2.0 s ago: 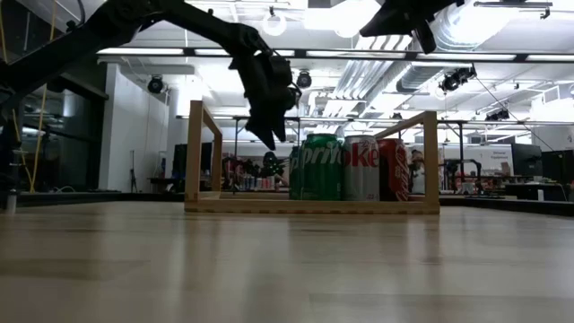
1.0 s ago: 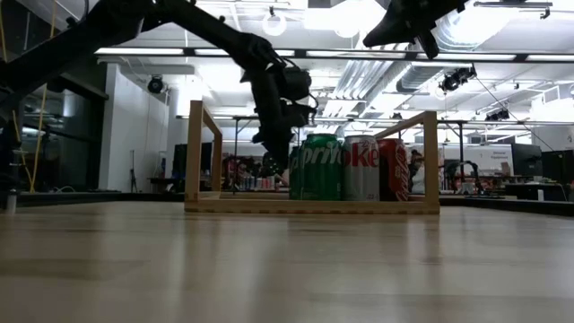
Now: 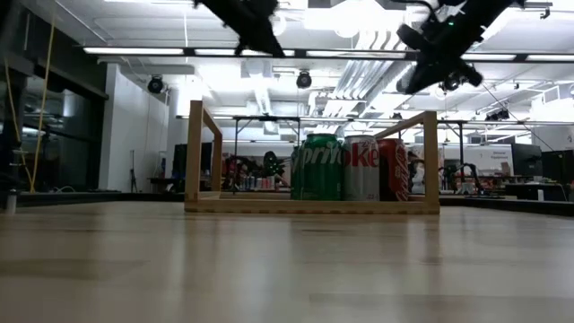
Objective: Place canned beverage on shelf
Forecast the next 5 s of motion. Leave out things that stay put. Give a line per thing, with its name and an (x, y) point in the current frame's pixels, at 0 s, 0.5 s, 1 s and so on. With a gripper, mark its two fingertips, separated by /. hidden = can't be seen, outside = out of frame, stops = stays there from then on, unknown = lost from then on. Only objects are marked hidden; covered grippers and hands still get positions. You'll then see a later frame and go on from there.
wooden shelf rack: (312, 164) (308, 164) (304, 164) (300, 164) stops
green Sprite can: (321, 168) (317, 168) (312, 168) (308, 168) stops
silver Diet Coke can: (361, 169) (356, 169) (351, 169) (347, 168) stops
robot's left gripper: (283, 60)/(283, 60) (235, 3)/(235, 3) outside outside outside (219, 5)/(220, 0) outside outside outside outside outside
robot's right gripper: (404, 93)/(404, 93) (439, 131)/(439, 131) (420, 133)/(420, 133) (418, 126)/(418, 126) (450, 106)/(450, 106) (427, 64)/(427, 64) (428, 65)/(428, 65) (429, 63)/(429, 63) (428, 65)/(428, 65) stops

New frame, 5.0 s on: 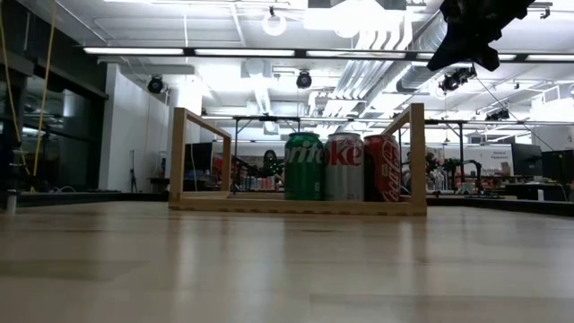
robot's right gripper: (428, 69)/(428, 69) (428, 70)/(428, 70) (427, 72)/(427, 72) (423, 86)/(423, 86) (419, 87)/(419, 87) outside outside outside outside outside outside

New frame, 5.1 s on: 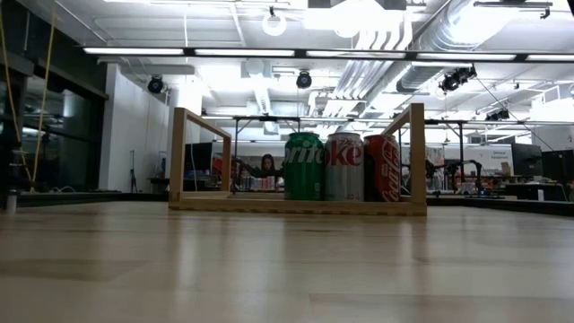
pink and white Spindrift can: hidden hidden hidden (302, 11) (310, 14) (316, 16) (316, 16) (316, 16) (314, 15) (305, 12) (295, 9)
wooden shelf rack: (298, 164) (298, 164) (298, 164) (298, 164) (298, 164) (298, 164) (300, 164) (308, 163) (315, 162) stops
green Sprite can: (304, 167) (304, 167) (304, 167) (304, 167) (304, 167) (304, 167) (306, 167) (317, 167) (325, 167) stops
silver Diet Coke can: (344, 168) (344, 168) (344, 168) (344, 168) (344, 168) (344, 168) (347, 168) (357, 168) (366, 168) stops
red Coca-Cola can: (381, 170) (381, 170) (381, 170) (381, 170) (381, 170) (381, 170) (383, 170) (392, 170) (397, 170) stops
robot's left gripper: outside outside outside (213, 13)/outside (149, 81)/(160, 81) (163, 125)/(163, 125) (185, 123)/(185, 123) (189, 120)/(189, 120) (190, 113)/(190, 113) outside outside
robot's right gripper: outside outside outside outside/(315, 16) outside/(333, 18) outside/(332, 18) outside/(332, 18) outside/(332, 18) outside/(331, 18) outside/(309, 23) outside/(308, 15)

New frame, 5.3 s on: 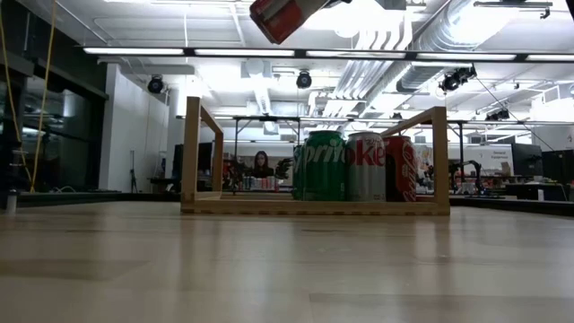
pink and white Spindrift can: (291, 7) (279, 4) (268, 0) (254, 11) (234, 31) (236, 38) (254, 37) (272, 36) (289, 44) (282, 79) (275, 123)
robot's left gripper: outside (270, 12)/outside (275, 17)/outside (249, 43)/(246, 24) (231, 51)/(239, 28) (236, 56)/(255, 42) (273, 52)/(292, 46) (273, 49)/(292, 46) (256, 45)/(277, 39) outside outside
robot's right gripper: outside/(308, 14) outside/(301, 6) outside outside/(296, 6) outside/(325, 14) outside/(289, 4) (282, 3)/(308, 36) (276, 18)/(300, 47) (281, 23)/(300, 45) (268, 54)/(287, 68) (276, 123)/(291, 126)

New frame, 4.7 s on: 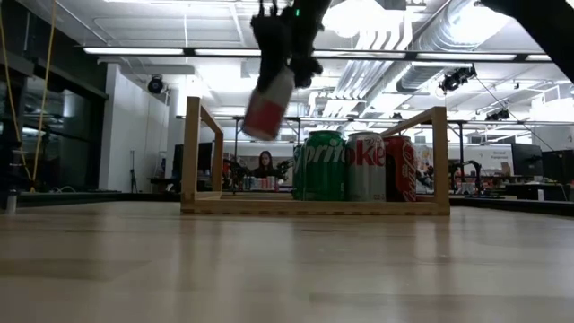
pink and white Spindrift can: (269, 102) (279, 141) (284, 158) (284, 162) (284, 166) stops
robot's right gripper: (262, 89)/(279, 98) (274, 137)/(288, 139) (278, 162)/(291, 160) (275, 163)/(293, 161) (268, 115)/(280, 120) (317, 58)/(323, 73) outside/(348, 4) outside outside outside outside

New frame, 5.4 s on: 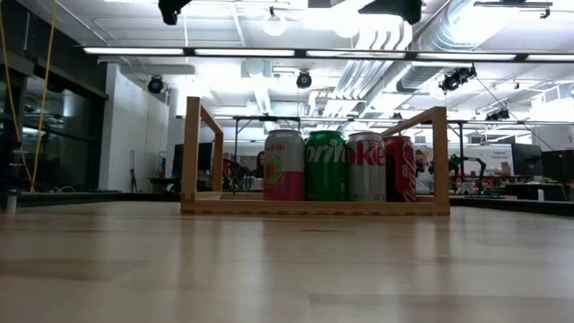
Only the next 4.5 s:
robot's left gripper: outside outside (232, 3)/outside (243, 12)/(243, 10) (224, 92)/(224, 92) (221, 119)/(221, 119) (222, 125)/(222, 125) outside outside outside
robot's right gripper: outside/(356, 11) outside/(360, 20) outside/(360, 18) outside/(360, 19) outside/(361, 20) outside/(361, 21) outside/(363, 25) outside/(363, 26) stops

